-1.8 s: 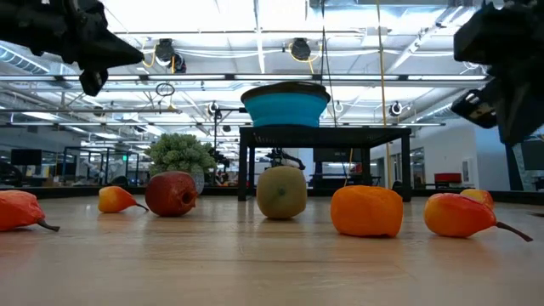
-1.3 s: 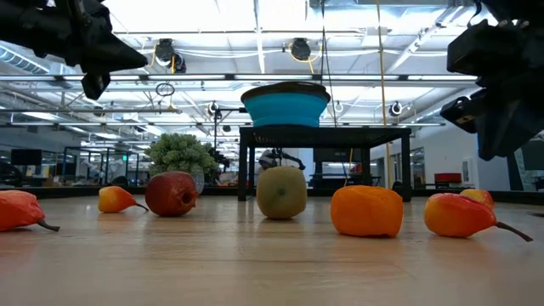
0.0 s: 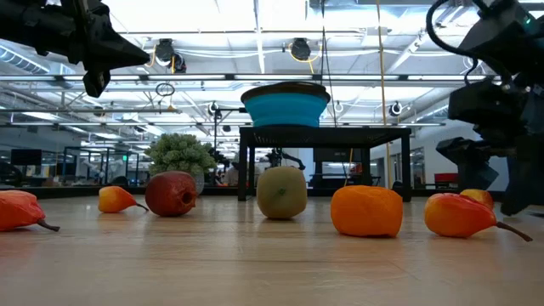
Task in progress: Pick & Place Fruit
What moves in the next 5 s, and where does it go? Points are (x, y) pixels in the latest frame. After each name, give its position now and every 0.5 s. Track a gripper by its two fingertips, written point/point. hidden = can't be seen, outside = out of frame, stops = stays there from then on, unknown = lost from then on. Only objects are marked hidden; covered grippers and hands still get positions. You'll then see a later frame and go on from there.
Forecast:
small orange-red fruit: (477, 202) (471, 197) (449, 173) (409, 119) (369, 65) (330, 11) (330, 6) hidden hidden hidden hidden
robot's left gripper: (151, 61)/(151, 59) (151, 61)/(151, 59) (154, 40)/(154, 37) (179, 16)/(179, 13) outside outside outside outside outside (310, 1)/outside (313, 11)/outside
robot's right gripper: (499, 213)/(461, 208) (483, 211)/(459, 208) (451, 181)/(439, 182) (386, 87)/(376, 90) (351, 65)/(345, 65) (323, 18)/(322, 18) (323, 12)/(323, 10) (323, 12)/(323, 10) outside stops

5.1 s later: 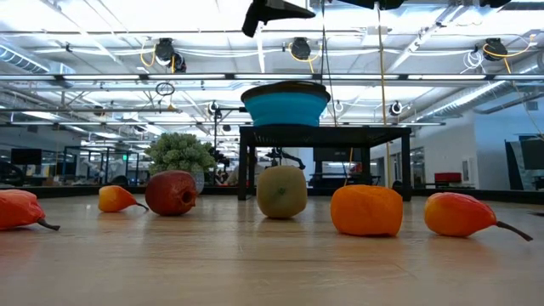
small orange-red fruit: hidden hidden hidden (324, 0) (324, 1) (319, 12) (307, 36) (292, 57) (278, 72) (271, 84) (267, 86)
robot's left gripper: (315, 13)/outside (318, 11)/outside outside outside outside (319, 11)/outside (307, 37)/(312, 28) (293, 54)/(298, 48) (279, 77)/(284, 74) (275, 85)/(280, 82) (270, 82)/(275, 79)
robot's right gripper: outside outside outside outside (322, 10)/(324, 10) (330, 39)/(332, 40) (350, 26)/(350, 26) outside outside outside outside

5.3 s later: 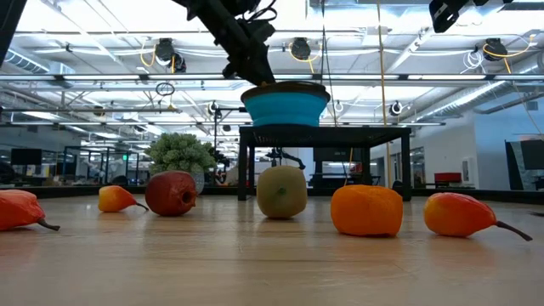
robot's left gripper: (269, 89)/(274, 86) (271, 97)/(275, 94) (268, 98)/(274, 94) (253, 54)/(261, 44) (228, 20)/(232, 9) outside outside outside outside outside outside

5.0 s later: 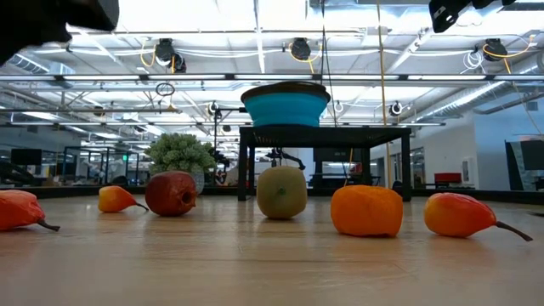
robot's right gripper: outside outside outside outside outside outside outside outside (429, 33)/(429, 33) (430, 50)/(430, 50) (432, 49)/(432, 49)

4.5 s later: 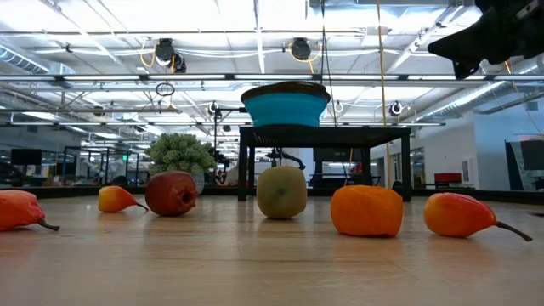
brown kiwi: hidden hidden hidden (272, 32) (286, 64) hidden hidden hidden hidden hidden hidden
robot's left gripper: outside outside (274, 28)/(285, 7) (274, 39)/(285, 26) (293, 68)/(304, 59) (286, 90)/(296, 84) (287, 92)/(297, 88) (285, 104)/(294, 101) (284, 107)/(295, 104) (281, 98)/(293, 94) (259, 45)/(271, 29)

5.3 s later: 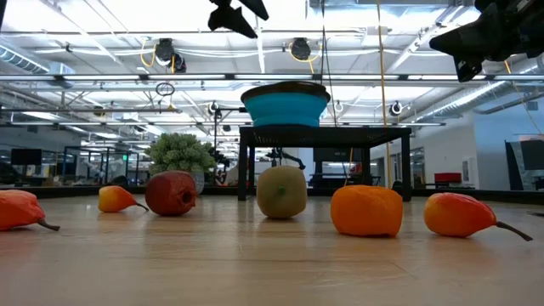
robot's left gripper: (256, 37)/(266, 20) (264, 13)/(269, 6) (254, 25)/(255, 24) (191, 83)/(191, 82) (110, 160)/(110, 160) (115, 162)/(120, 160) (112, 163)/(124, 158) (103, 180)/(114, 177) (98, 199)/(110, 199) (111, 209)/(122, 210) (109, 223)/(117, 226)

